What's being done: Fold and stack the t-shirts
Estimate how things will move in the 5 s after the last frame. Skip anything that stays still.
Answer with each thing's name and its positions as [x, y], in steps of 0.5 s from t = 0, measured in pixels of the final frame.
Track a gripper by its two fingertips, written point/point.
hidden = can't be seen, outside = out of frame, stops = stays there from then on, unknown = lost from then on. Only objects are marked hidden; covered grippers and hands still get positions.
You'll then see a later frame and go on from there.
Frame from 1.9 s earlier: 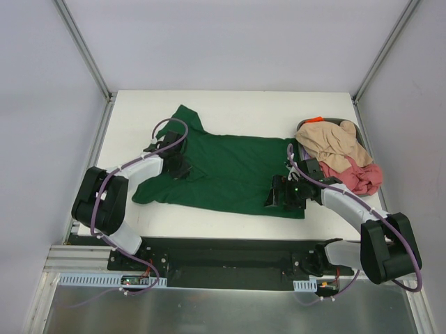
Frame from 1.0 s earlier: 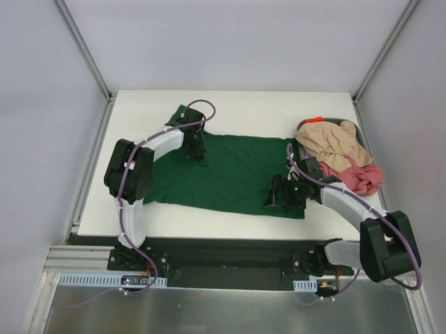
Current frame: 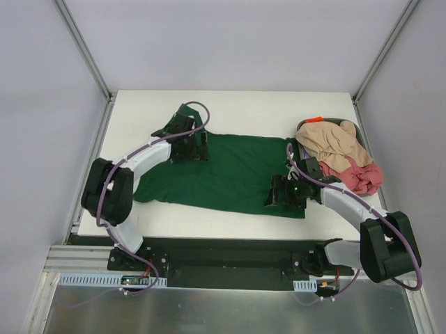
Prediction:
dark green t-shirt: [217, 170] [218, 174] [206, 181] [201, 186] stops
robot's left gripper: [185, 161]/[207, 158] [163, 193]/[184, 184] [151, 210]/[171, 196] [148, 211]/[168, 196] [143, 139]/[163, 126] [151, 117]/[168, 111] [153, 122]/[168, 118] [156, 127]/[166, 125] [158, 128]/[159, 128] stops
robot's right gripper: [266, 204]/[284, 207] [268, 210]/[287, 213] [270, 215]/[290, 219] [271, 207]/[290, 210] [259, 160]/[278, 163] [250, 154]/[269, 157] [252, 148]/[270, 153] [253, 154]/[271, 158] [255, 152]/[274, 156] [262, 135]/[281, 136] [267, 143]/[282, 144]

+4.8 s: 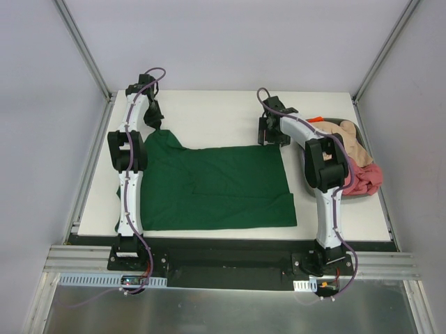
dark green t-shirt: [201, 186] [201, 186] [201, 186] [202, 190] [204, 194] [205, 198] stops
robot's left gripper: [159, 128]/[160, 128] [160, 128]/[160, 128] [161, 133]/[162, 133] [159, 151]/[160, 151] [151, 179]/[151, 179] [139, 181]/[139, 181] [134, 191]/[135, 190] [135, 202]/[136, 200] [125, 206]/[141, 185] [161, 216]/[177, 201] [164, 208]/[173, 200]
robot's right gripper: [266, 144]/[282, 145] [271, 143]/[279, 144] [275, 145]/[275, 145] [271, 153]/[271, 153] [279, 162]/[279, 162] [283, 164]/[283, 164] [286, 172]/[286, 172] [288, 179]/[290, 179] [273, 175]/[296, 175] [247, 198]/[265, 195] [249, 208]/[267, 206]

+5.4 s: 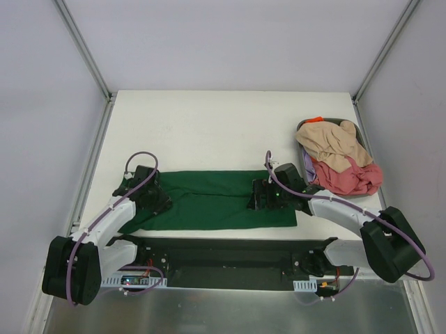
dark green t-shirt: [206, 200] [206, 200] [206, 200] [206, 200] [206, 200] [206, 200] [208, 197] [213, 189] [228, 175] [232, 171] [233, 168]
robot's left gripper: [167, 206]/[171, 202] [169, 202]/[169, 202] [177, 201]/[177, 200] [182, 209]/[183, 208] [181, 217]/[194, 205] [164, 197]/[184, 183] [155, 213]/[174, 197] [160, 188]/[178, 174] [188, 139]/[202, 124] [223, 121]/[233, 105] [220, 115]/[230, 98]
robot's right gripper: [248, 206]/[266, 204] [248, 206]/[266, 204] [248, 206]/[266, 204] [248, 206]/[266, 204] [248, 205]/[266, 203] [249, 206]/[267, 204] [250, 207]/[269, 205] [256, 193]/[276, 191] [238, 219]/[257, 214] [213, 230]/[230, 223] [224, 212]/[243, 205]

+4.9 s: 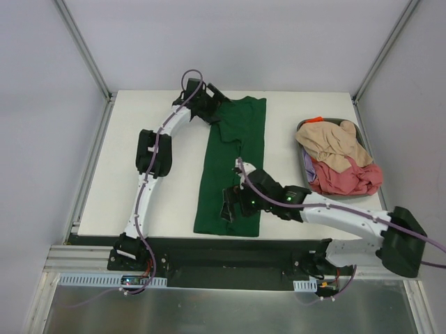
dark green t-shirt: [233, 168] [233, 168] [233, 168] [233, 168] [233, 171] [234, 174] [235, 169] [237, 157] [238, 153] stops
robot's left gripper: [221, 116]/[231, 99] [198, 121]/[216, 108] [190, 221]/[206, 214] [197, 228]/[201, 226] [200, 228]/[201, 228] [200, 228]/[200, 228] [198, 206]/[199, 206] [202, 167]/[203, 167] [211, 150]/[211, 150] [212, 148]/[213, 148] [204, 151]/[223, 146]
robot's right gripper: [221, 215]/[240, 207] [253, 220]/[271, 217] [251, 231]/[269, 231] [248, 228]/[264, 230] [255, 233]/[255, 233] [247, 244]/[247, 244] [251, 218]/[251, 218] [261, 182]/[261, 182] [266, 165]/[266, 165] [264, 160]/[264, 160] [256, 157]/[273, 160]

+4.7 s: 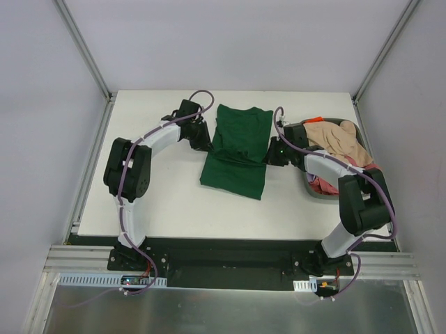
dark green t-shirt: [238, 152] [238, 152] [237, 153] [235, 155] [234, 159] [230, 168] [226, 175] [226, 176] [226, 176] [227, 182] [225, 192]
robot's left gripper: [212, 149]/[214, 148] [201, 154]/[221, 149] [211, 178]/[231, 174] [210, 183]/[229, 179] [206, 192]/[225, 188] [200, 200]/[219, 195] [186, 209]/[206, 203] [185, 217]/[197, 213] [194, 214]/[195, 214] [192, 214]/[193, 214] [178, 211]/[179, 210]
robot's right gripper: [264, 161]/[264, 161] [254, 159]/[273, 161] [239, 165]/[256, 166] [238, 157]/[255, 159] [232, 194]/[249, 190] [228, 218]/[244, 213] [236, 223]/[252, 213] [243, 231]/[260, 223] [237, 227]/[250, 221] [243, 228]/[244, 227] [228, 246]/[228, 246]

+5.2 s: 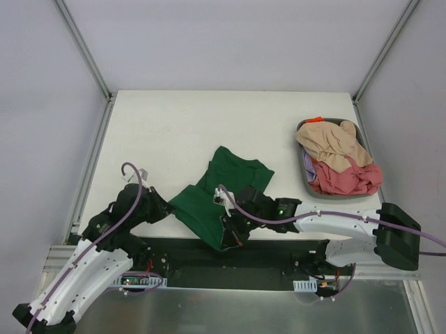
dark green t-shirt: [223, 196] [219, 195] [223, 186] [226, 183] [226, 181] [227, 180] [230, 179] [232, 184] stops
robot's left gripper: [172, 207]/[173, 206] [169, 193]/[170, 193] [192, 160]/[193, 160] [213, 151]/[214, 151] [205, 150]/[226, 145] [211, 164]/[231, 160] [210, 186]/[230, 181] [210, 191]/[230, 185] [212, 166]/[232, 159] [207, 168]/[227, 161] [199, 169]/[219, 163]
robot's right gripper: [221, 248]/[221, 248] [221, 235]/[221, 235] [242, 202]/[242, 202] [256, 189]/[256, 189] [254, 185]/[270, 186] [246, 182]/[261, 182] [239, 173]/[256, 174] [246, 169]/[263, 168] [236, 194]/[249, 193] [238, 202]/[253, 203] [256, 192]/[274, 189]

